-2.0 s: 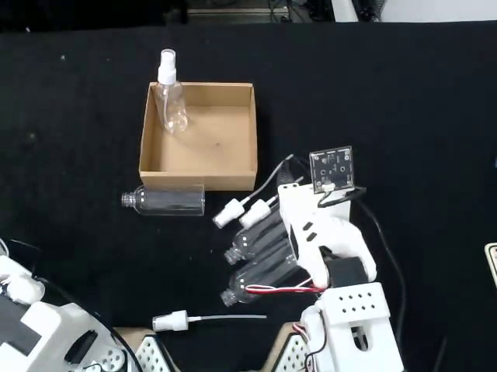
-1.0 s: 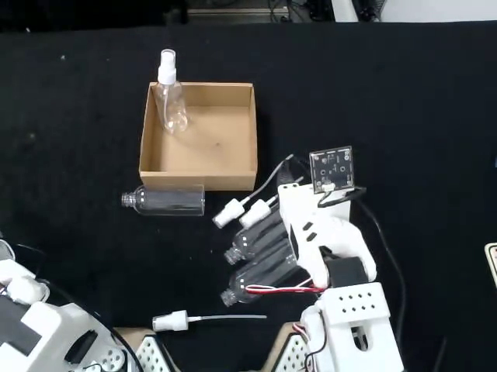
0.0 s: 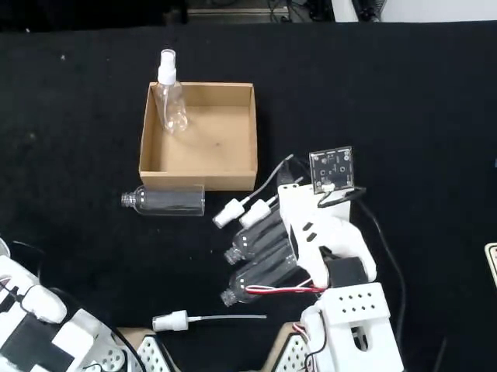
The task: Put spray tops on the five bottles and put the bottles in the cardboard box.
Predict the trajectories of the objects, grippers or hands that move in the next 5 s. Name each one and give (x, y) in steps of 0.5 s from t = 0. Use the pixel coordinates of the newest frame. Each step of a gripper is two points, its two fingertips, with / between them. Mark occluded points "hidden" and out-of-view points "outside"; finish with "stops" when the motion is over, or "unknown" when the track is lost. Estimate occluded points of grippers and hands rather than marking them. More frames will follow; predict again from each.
clear bottle with white spray top: hidden hidden hidden hidden hidden hidden hidden (40, 128) (86, 118) (148, 104) (154, 104)
left gripper: outside outside outside outside outside outside outside (28, 126)/(60, 107) (76, 116)/(109, 103) (142, 102)/(175, 97) (147, 101)/(180, 96)

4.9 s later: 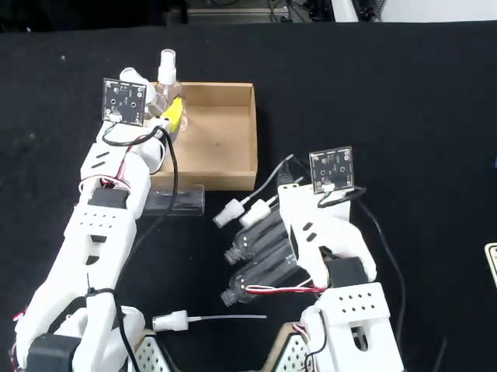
clear bottle with white spray top: (153, 104) (156, 102) (161, 110) (163, 116) (164, 119) (162, 119) (162, 119) (162, 119) (161, 118) (159, 118) (156, 117)
left gripper: (147, 102)/(179, 97) (150, 99)/(183, 91) (155, 105)/(186, 99) (158, 109)/(188, 104) (158, 111)/(187, 106) (155, 111)/(185, 105) (155, 111)/(185, 106) (155, 111)/(185, 106) (155, 111)/(184, 106) (152, 110)/(181, 105) (149, 110)/(179, 104)

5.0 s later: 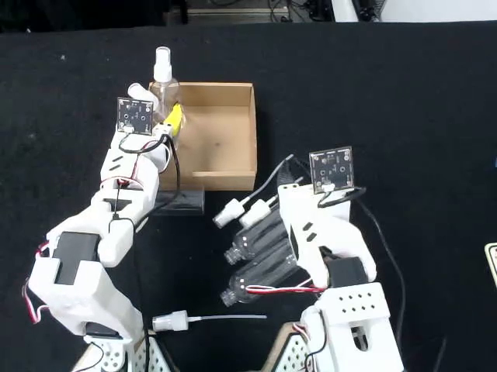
left gripper: (149, 110)/(179, 104) (149, 110)/(179, 104) (149, 110)/(179, 104) (149, 110)/(181, 104) (148, 109)/(186, 105) (142, 111)/(182, 106) (133, 135)/(173, 129) (123, 159)/(163, 151) (123, 206)/(155, 195) (130, 208)/(155, 191) (129, 203)/(151, 184)

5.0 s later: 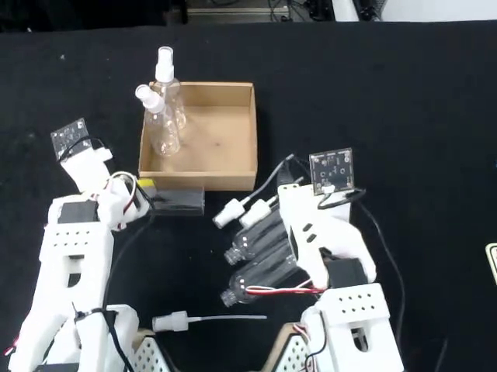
clear plastic bottle: (165, 200) (151, 210) (140, 218) (147, 211) (115, 217) (104, 222) (107, 223) (107, 223) (105, 225) (72, 234) (12, 248)
left gripper: (130, 203)/(153, 184) (104, 209)/(126, 192) (85, 214)/(107, 200) (120, 214)/(143, 199) (104, 226)/(128, 214) (65, 223)/(100, 213) (67, 220)/(110, 213) (84, 218)/(128, 212) (88, 215)/(127, 210) (60, 222)/(94, 217) (0, 250)/(29, 241)

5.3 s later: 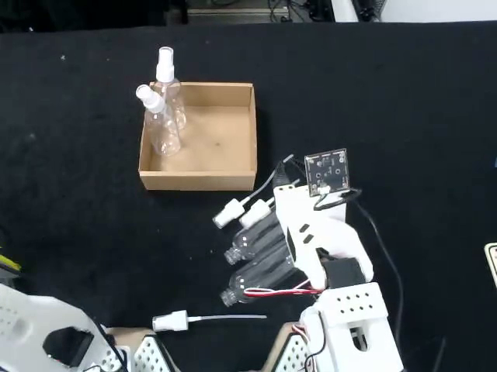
clear plastic bottle: hidden hidden hidden hidden hidden hidden (41, 258) (52, 268) (41, 265) hidden hidden
left gripper: (0, 277)/(20, 270) (0, 281)/(17, 272) (0, 263)/(23, 254) (0, 279)/(24, 272) (0, 282)/(27, 275) (0, 285)/(30, 281) (31, 243)/(64, 236) (40, 256)/(74, 248) (22, 250)/(55, 241) outside outside
right gripper: (280, 162)/(289, 159) (280, 162)/(289, 159) (280, 162)/(289, 159) (280, 162)/(289, 159) (280, 162)/(289, 159) (280, 162)/(289, 159) (280, 162)/(289, 159) (280, 162)/(289, 159) (255, 189)/(264, 182) (220, 246)/(227, 232) (180, 322)/(182, 299)

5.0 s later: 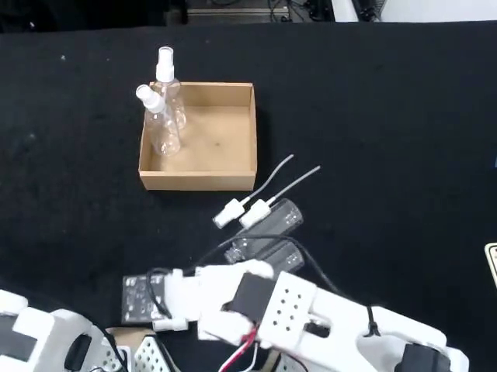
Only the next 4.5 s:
clear plastic bottle: hidden hidden hidden hidden hidden hidden hidden (140, 172) (155, 160) (161, 162)
white spray top with tube: (191, 320) hidden hidden hidden (220, 200) (228, 167) (243, 112) (251, 67) (237, 64) (226, 68)
left gripper: outside outside outside outside outside outside outside (125, 158)/(166, 159) (137, 142)/(182, 143) (142, 143)/(188, 146)
right gripper: (180, 322)/(182, 299) (178, 329)/(180, 304) (177, 332)/(178, 309) (165, 312)/(168, 294) (187, 245)/(198, 229) (215, 171)/(236, 158) (229, 108)/(258, 100) (238, 57)/(273, 51) (223, 52)/(257, 46) (212, 60)/(251, 51)

